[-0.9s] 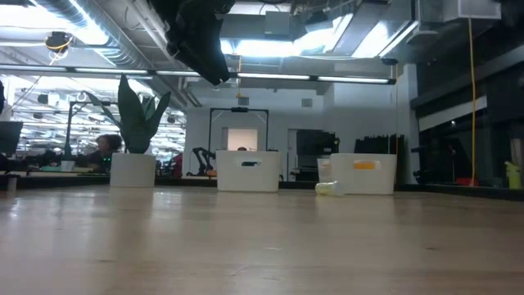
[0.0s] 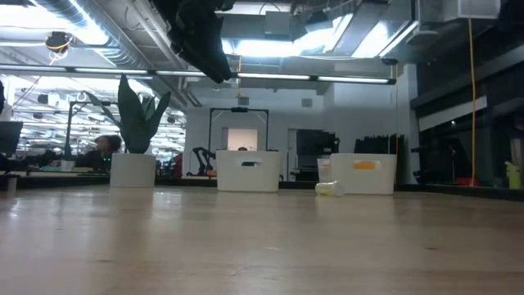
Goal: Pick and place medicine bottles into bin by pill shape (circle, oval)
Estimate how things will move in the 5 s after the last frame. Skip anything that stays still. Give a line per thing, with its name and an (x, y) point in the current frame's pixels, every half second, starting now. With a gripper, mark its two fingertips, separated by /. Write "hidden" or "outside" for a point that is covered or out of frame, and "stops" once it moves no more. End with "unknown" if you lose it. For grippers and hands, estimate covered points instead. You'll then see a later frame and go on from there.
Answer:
clear bottle with white cap: hidden hidden (362, 136) (269, 122) hidden hidden hidden hidden hidden hidden hidden
bottle of yellow pills: (329, 188) (329, 188) (329, 188) (329, 188) (329, 188) (329, 188) (329, 188) (329, 188) (328, 188) (278, 119) hidden
robot's left gripper: (221, 83)/(228, 80) (221, 83)/(228, 80) (222, 83)/(228, 80) (211, 83)/(217, 82) (211, 83)/(217, 82) (211, 83)/(218, 82) stops
robot's right gripper: outside outside (348, 128)/(341, 122) (261, 97)/(263, 97) (240, 132)/(247, 134) (275, 122)/(282, 128) (340, 164)/(348, 170) (333, 179)/(348, 181) (328, 191)/(339, 192) (286, 125)/(289, 127) (262, 148)/(264, 148)

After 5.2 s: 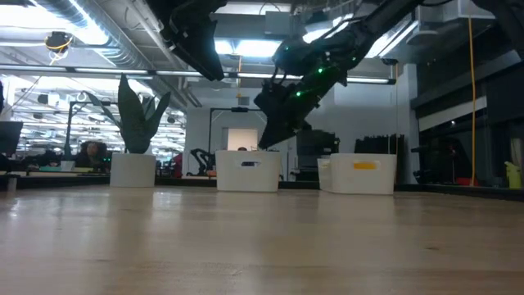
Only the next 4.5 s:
robot's left gripper: (214, 80)/(221, 80) (214, 81)/(221, 80) (158, 80)/(163, 74) (167, 81)/(162, 64) (154, 101)/(148, 86) stops
robot's right gripper: (261, 147)/(263, 148) (317, 93)/(318, 95) (403, 72)/(401, 77) (421, 57)/(417, 62) (426, 90)/(422, 93) (424, 83)/(420, 85) stops

